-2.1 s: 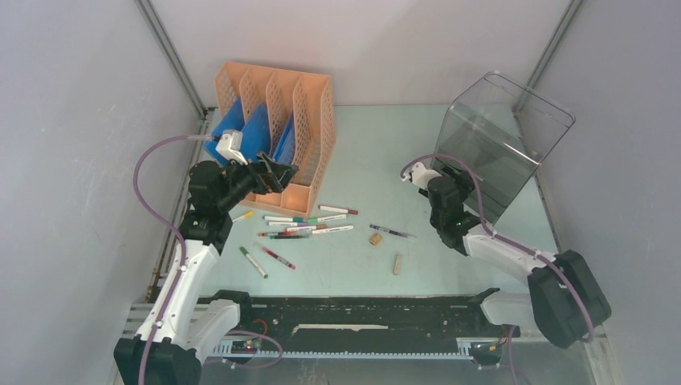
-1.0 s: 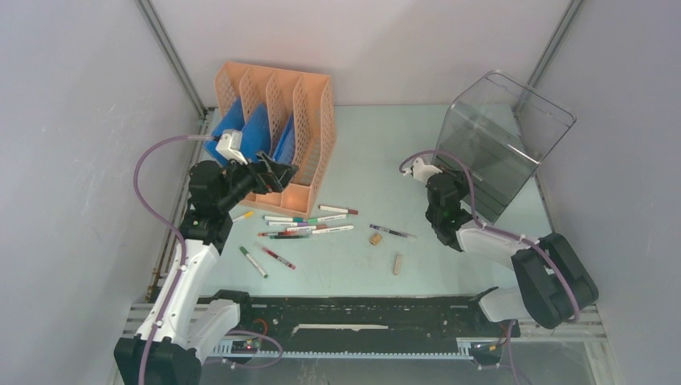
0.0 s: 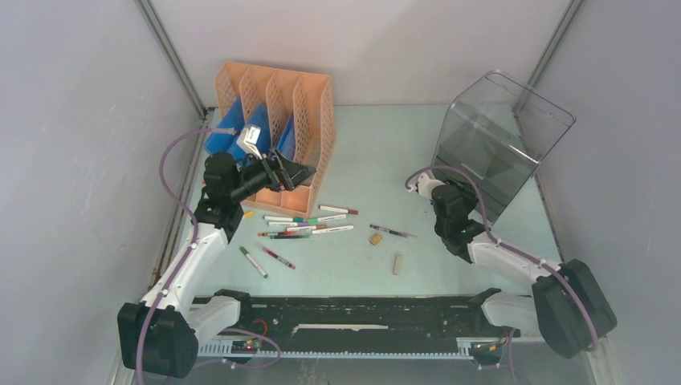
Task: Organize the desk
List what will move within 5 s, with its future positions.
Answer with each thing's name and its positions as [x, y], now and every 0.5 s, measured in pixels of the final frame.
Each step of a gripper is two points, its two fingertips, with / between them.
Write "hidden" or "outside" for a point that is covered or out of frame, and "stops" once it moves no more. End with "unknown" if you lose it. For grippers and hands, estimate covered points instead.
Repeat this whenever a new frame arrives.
robot's left gripper: [299, 168]/[315, 169] [299, 169]/[315, 170] [299, 170]/[315, 170] [299, 170]/[315, 170] [335, 180]/[348, 181] [388, 171]/[396, 162] [419, 151]/[422, 138] [438, 149]/[439, 135] [449, 149]/[449, 135] stops
robot's right gripper: [469, 192]/[476, 184] [469, 182]/[474, 174] [480, 179]/[484, 173] [481, 174]/[481, 174] [470, 172]/[470, 172] [469, 174]/[469, 174] [468, 173]/[468, 173] [466, 173]/[466, 173] [463, 174]/[463, 174] [457, 181]/[460, 177] [448, 183]/[460, 172]

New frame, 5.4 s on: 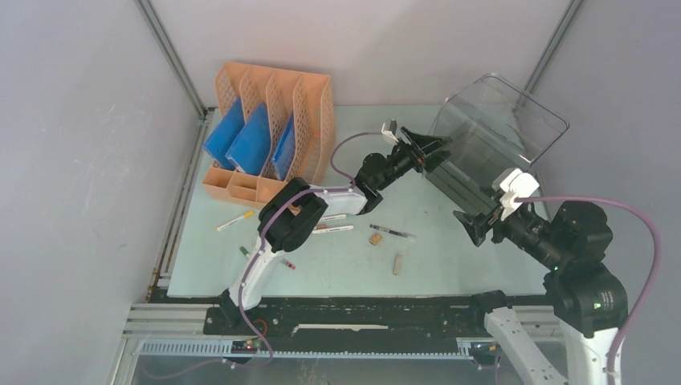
clear hinged lid: [491, 136] [491, 135] [490, 134] [489, 134] [489, 132] [485, 128] [482, 126] stops
robot's left gripper: [451, 152]/[452, 139] [449, 147]/[448, 136] [450, 143]/[449, 132] [450, 145]/[450, 134] [451, 144]/[451, 133] [453, 141]/[452, 131] [429, 157]/[433, 152] [380, 191]/[403, 195] [360, 221]/[387, 231] [368, 225]/[390, 235] [369, 237]/[382, 244]
robot's right gripper: [455, 208]/[478, 186] [471, 193]/[493, 185] [485, 198]/[513, 196] [487, 191]/[515, 194] [482, 183]/[508, 187] [480, 176]/[495, 177] [478, 174]/[489, 173] [473, 176]/[484, 174] [469, 177]/[481, 174] stops

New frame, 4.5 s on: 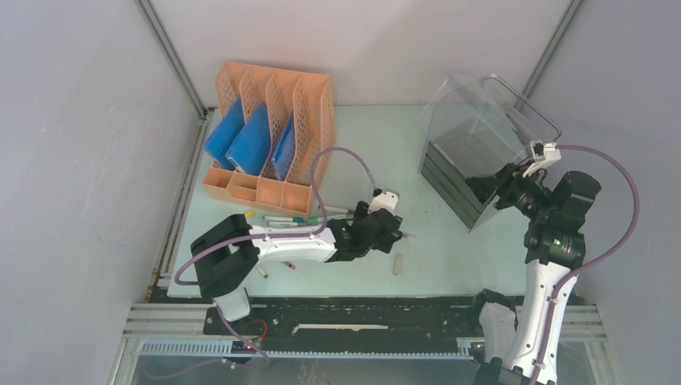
small orange eraser: hidden hidden hidden hidden [400, 224] [415, 207] [435, 174] [449, 158] [456, 144] [465, 156] [470, 157]
robot's left gripper: [368, 226]/[389, 236] [369, 237]/[382, 244] [373, 239]/[382, 244] [376, 243]/[379, 244] [386, 236]/[389, 237] [416, 206]/[418, 207] [435, 179]/[436, 178] [450, 164]/[451, 163] [457, 150]/[458, 148] [453, 150]/[458, 144] [451, 153]/[458, 147]

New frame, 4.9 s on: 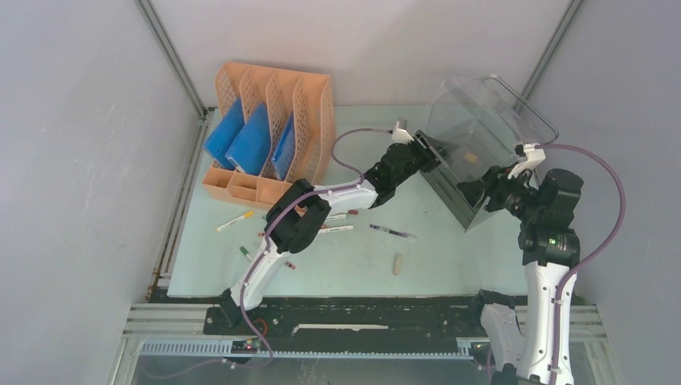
robot's left gripper: [452, 152]/[458, 146] [443, 155]/[451, 150] [433, 162]/[441, 159] [396, 172]/[412, 174] [356, 188]/[382, 196] [353, 210]/[377, 216] [386, 231]/[409, 240] [385, 245]/[402, 253] [391, 253]/[404, 260] stops

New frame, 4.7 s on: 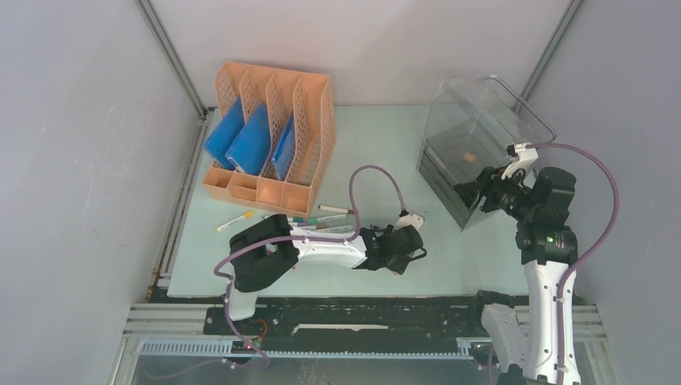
long beige eraser: [397, 264] [397, 264] [397, 264] hidden hidden hidden hidden [426, 187] [435, 178] [447, 163] [449, 157]
robot's left gripper: [391, 256]/[403, 263] [391, 255]/[403, 263] [391, 256]/[402, 263] [391, 256]/[401, 262] [394, 259]/[399, 261] [395, 259]/[396, 260] [400, 244]/[401, 245] [413, 204]/[414, 204] [437, 170]/[438, 170] [450, 158]/[450, 158] [448, 150]/[448, 150]

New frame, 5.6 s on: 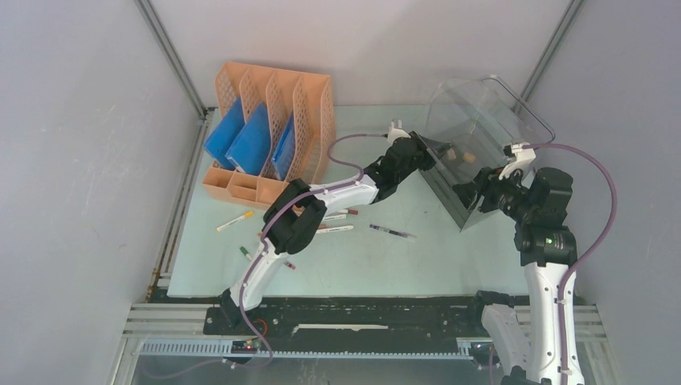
long beige eraser: [450, 152] [452, 163] [458, 171] stops
clear hinged lid: [471, 124] [471, 124] [471, 124] [471, 124] [471, 124] [470, 126] [469, 128] [469, 132] [474, 139] stops
robot's left gripper: [450, 147]/[451, 146] [449, 150]/[453, 144] [444, 154]/[449, 147] [421, 167]/[428, 162] [363, 188]/[376, 187] [311, 200]/[337, 200] [308, 215]/[330, 217] [327, 218]/[347, 223] [359, 209]/[377, 214] [414, 192]/[430, 192] [436, 184]/[446, 179]
robot's right gripper: [453, 185]/[469, 182] [453, 185]/[468, 181] [453, 185]/[468, 181] [453, 185]/[468, 182] [452, 186]/[468, 182] [452, 186]/[468, 182] [451, 188]/[467, 183] [454, 196]/[470, 188] [459, 215]/[481, 204] [453, 225]/[475, 212] [453, 226]/[474, 212]

